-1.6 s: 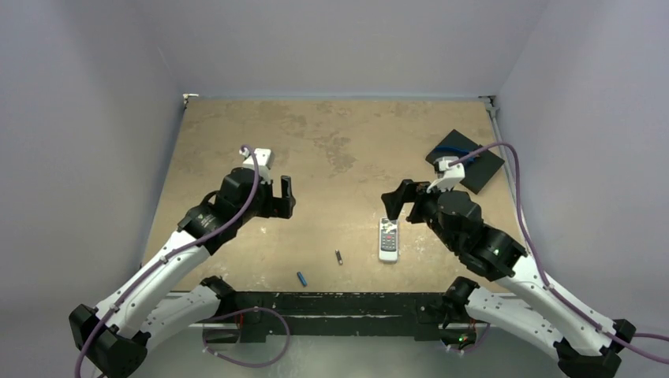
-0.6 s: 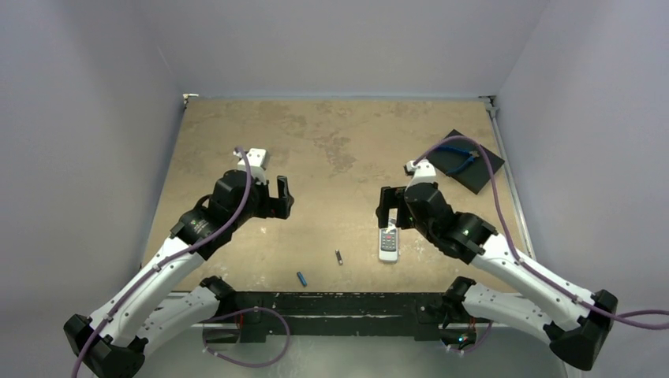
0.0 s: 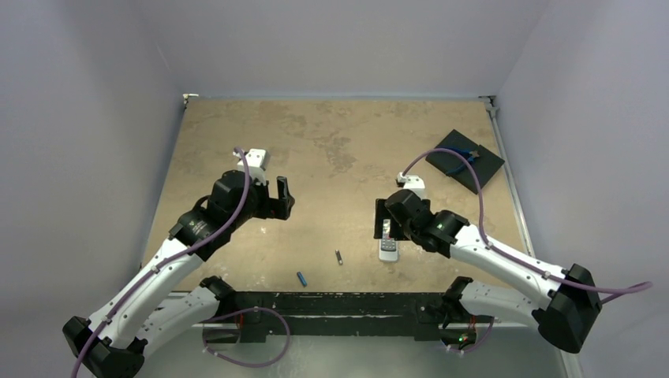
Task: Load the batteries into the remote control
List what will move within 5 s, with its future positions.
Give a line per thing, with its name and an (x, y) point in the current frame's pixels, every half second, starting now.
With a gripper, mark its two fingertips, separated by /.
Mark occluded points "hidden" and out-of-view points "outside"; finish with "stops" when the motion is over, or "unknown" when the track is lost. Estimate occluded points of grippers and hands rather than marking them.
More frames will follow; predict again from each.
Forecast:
white remote control: (389, 239) (389, 239) (389, 239) (389, 239) (389, 239) (388, 239) (377, 235) (355, 229) (337, 232) (330, 238) (326, 241)
robot's left gripper: (262, 194)/(294, 200) (262, 195)/(294, 200) (263, 195)/(294, 201) (262, 194)/(294, 200) (262, 194)/(293, 200) (262, 194)/(293, 200) (263, 195)/(294, 201) (279, 204)/(306, 212) (290, 212)/(314, 222) (301, 226)/(320, 232) (310, 237)/(321, 240)
robot's right gripper: (377, 227)/(407, 227) (379, 238)/(410, 239) (373, 245)/(403, 245) (373, 248)/(403, 249) (376, 248)/(400, 249) (378, 247)/(397, 248) (372, 246)/(390, 245) (354, 245)/(371, 238) (342, 250)/(355, 236) (340, 256)/(348, 236) (337, 258)/(342, 237)

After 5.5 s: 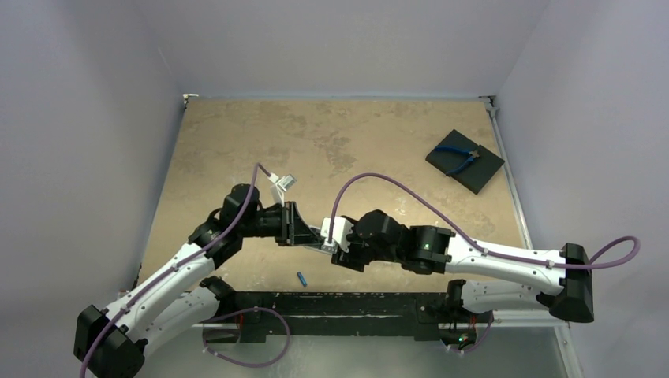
white remote control: (324, 242) (324, 242) (325, 241) (324, 239) (325, 236) (325, 236) (325, 235) (326, 235) (329, 235) (334, 233) (337, 228)
robot's left gripper: (319, 241)/(322, 241) (320, 242)/(322, 241) (320, 242)/(322, 241) (321, 240)/(322, 238) (320, 238)/(320, 236) (319, 239)/(320, 236) (319, 239)/(319, 236) (318, 238)/(319, 234) (318, 239)/(320, 228) (308, 222)/(313, 213) (298, 217)/(310, 215)
robot's right gripper: (338, 257)/(342, 236) (339, 261)/(345, 233) (340, 254)/(352, 218) (337, 253)/(347, 218) (336, 255)/(345, 223) (336, 253)/(343, 227) (341, 240)/(348, 223) (344, 236)/(345, 232) (346, 236)/(348, 231) (352, 241)/(354, 236) (354, 230)/(357, 225)

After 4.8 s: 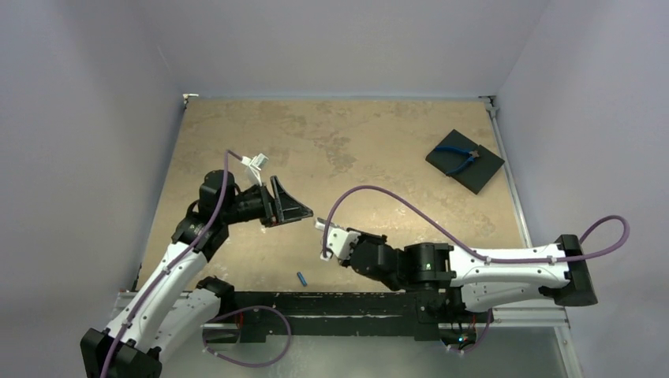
white remote control: (337, 230) (336, 226) (329, 231) (327, 252) (326, 254) (328, 258) (331, 258) (334, 258) (334, 252) (332, 242) (333, 240)
white battery cover: hidden hidden hidden (346, 263) (345, 264) (347, 268) (349, 268) (350, 267) (352, 258) (352, 245) (354, 242)
robot's left gripper: (302, 216)/(312, 212) (292, 218)/(307, 221) (298, 223)/(311, 235) (305, 231)/(314, 248) (312, 247)/(314, 260) (315, 255)/(316, 259) (318, 254)/(318, 257) (319, 254)/(319, 258) (322, 251)/(323, 253) (322, 242)/(324, 243) (322, 239)/(324, 240)
robot's right gripper: (352, 237)/(355, 231) (350, 237)/(353, 231) (346, 245)/(348, 239) (340, 264)/(341, 259) (339, 265)/(339, 261) (339, 270)/(338, 265) (337, 268)/(337, 257) (340, 254)/(344, 238) (356, 235)/(368, 222) (358, 240)/(373, 232) (355, 239)/(367, 236)

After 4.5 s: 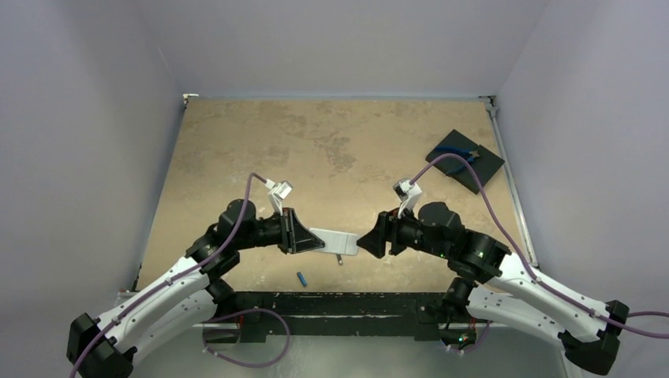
white remote control: (331, 241) (333, 240) (335, 239) (335, 238) (334, 238) (333, 237) (330, 235) (321, 228) stops
white battery cover: (352, 244) (354, 242) (355, 240) (357, 239) (360, 239) (362, 238) (369, 236) (369, 232) (362, 217) (359, 198) (359, 189)
robot's left gripper: (322, 242)/(324, 243) (322, 239)/(324, 240) (324, 238)/(325, 238) (324, 240)/(325, 240) (323, 239)/(324, 239) (323, 239)/(323, 240) (320, 236)/(322, 236) (314, 231)/(316, 231) stops
robot's right gripper: (358, 240)/(372, 233) (355, 239)/(367, 235) (353, 236)/(364, 234) (353, 237)/(361, 235) (358, 236)/(361, 235) (361, 237)/(364, 236) (369, 237)/(369, 237) (368, 235)/(368, 235) (360, 221)/(360, 221) (356, 196)/(356, 196) (359, 187)/(359, 187)

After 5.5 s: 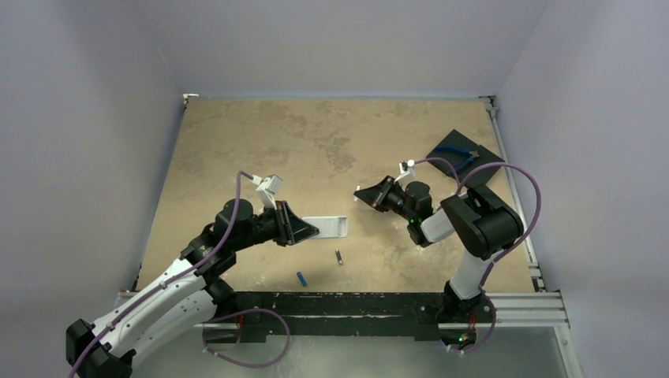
white remote control: (322, 227) (323, 227) (323, 227) (323, 227) (317, 230) (308, 236) (302, 239) (297, 241) (293, 243) (289, 243) (287, 242)
robot's left gripper: (315, 229)/(317, 229) (317, 229)/(319, 229) (316, 229)/(319, 229) (316, 229)/(319, 229) (310, 232)/(313, 233) (302, 238)/(304, 238) (295, 244)/(298, 243) (291, 247)/(294, 247) (288, 246)/(291, 246) (284, 246)/(288, 246) (282, 246)/(286, 245)
robot's right gripper: (356, 192)/(356, 192) (358, 195)/(358, 195) (359, 195)/(359, 195) (362, 198)/(364, 200) (368, 197)/(374, 200) (375, 203)/(383, 206) (367, 221)/(377, 221) (349, 235)/(361, 233) (337, 246)/(349, 241) (332, 255)/(343, 250) (334, 257)/(342, 254)

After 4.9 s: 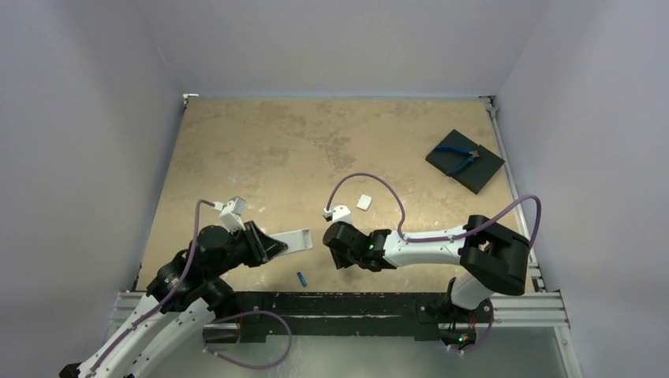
white remote control: (287, 242) (285, 242) (284, 241) (293, 240) (305, 239) (316, 238) (330, 241) (334, 244) (337, 247) stops
robot's left gripper: (283, 246)/(286, 245) (280, 246)/(284, 245) (279, 245)/(282, 244) (283, 243)/(286, 242) (299, 245)/(302, 242) (311, 240)/(313, 238) (325, 244)/(329, 240) (326, 249)/(336, 242) (323, 258)/(335, 251) (321, 267)/(333, 263) (317, 256)/(330, 254)
robot's right gripper: (335, 257)/(343, 253) (335, 259)/(342, 255) (337, 259)/(340, 257) (343, 258)/(343, 258) (350, 254)/(350, 254) (353, 255)/(354, 255) (355, 256)/(356, 256) (357, 257)/(358, 257) (359, 257)/(359, 257) (361, 258)/(361, 258) (359, 250)/(360, 250)

